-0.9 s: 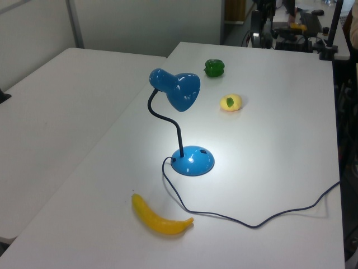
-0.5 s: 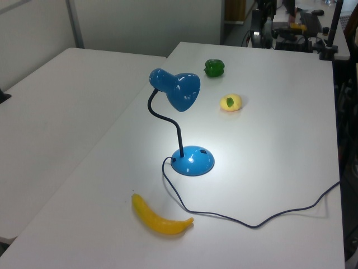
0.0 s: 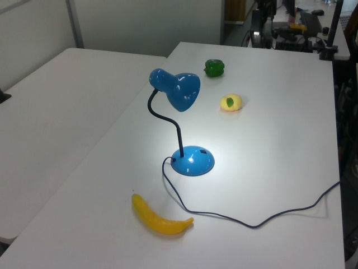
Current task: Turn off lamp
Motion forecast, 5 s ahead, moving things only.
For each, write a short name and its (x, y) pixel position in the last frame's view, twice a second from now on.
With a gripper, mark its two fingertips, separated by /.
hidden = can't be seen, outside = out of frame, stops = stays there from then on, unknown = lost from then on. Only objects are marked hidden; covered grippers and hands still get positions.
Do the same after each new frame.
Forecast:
gripper: (268, 33)/(258, 43) (267, 34)/(258, 44) (263, 42)/(261, 44) (259, 47)/(259, 47) (244, 79)/(244, 79) (229, 112)/(229, 112) (216, 137)/(216, 137) (208, 147)/(208, 147) (207, 149)/(207, 149) (205, 149)/(205, 149) (204, 151)/(204, 151)

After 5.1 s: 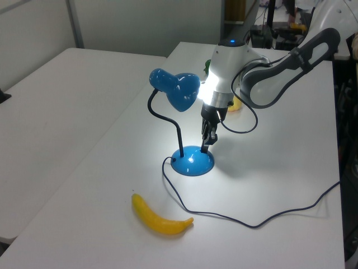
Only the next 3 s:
gripper: (204, 151)/(204, 151) (211, 154)/(211, 154) (225, 155)/(225, 155) (240, 127)/(240, 127) (251, 81)/(251, 81) (256, 50)/(256, 51) (260, 35)/(255, 46)

